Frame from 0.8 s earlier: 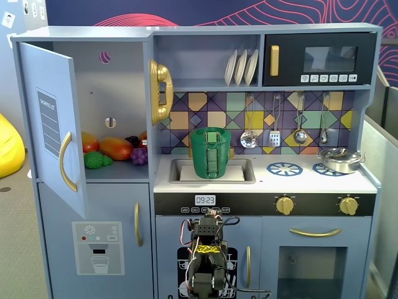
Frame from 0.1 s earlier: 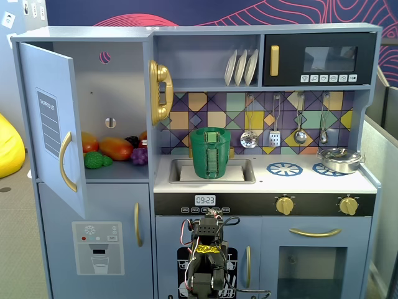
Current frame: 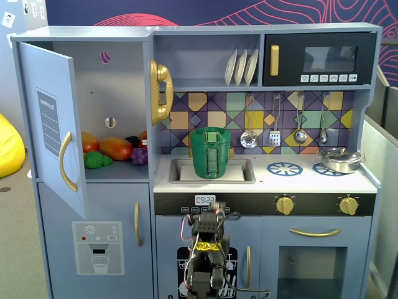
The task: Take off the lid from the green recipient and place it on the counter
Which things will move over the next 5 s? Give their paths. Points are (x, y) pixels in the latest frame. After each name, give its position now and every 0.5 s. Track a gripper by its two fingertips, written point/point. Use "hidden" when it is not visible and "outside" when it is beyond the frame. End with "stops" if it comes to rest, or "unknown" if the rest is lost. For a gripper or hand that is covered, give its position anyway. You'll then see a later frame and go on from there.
green round lid: (210, 135) (210, 135) (210, 135) (209, 131) (208, 126) (207, 121) (261, 143) (284, 166) (282, 174) stops
black robot gripper: (212, 229)/(217, 229) (205, 151)/(218, 152) (203, 138)/(223, 139) (203, 134)/(220, 134) (203, 129)/(216, 129) (202, 124)/(213, 124) (251, 143)/(261, 146) (272, 165)/(282, 169) (270, 172)/(281, 176) (240, 175)/(253, 179) (212, 208)/(221, 210)

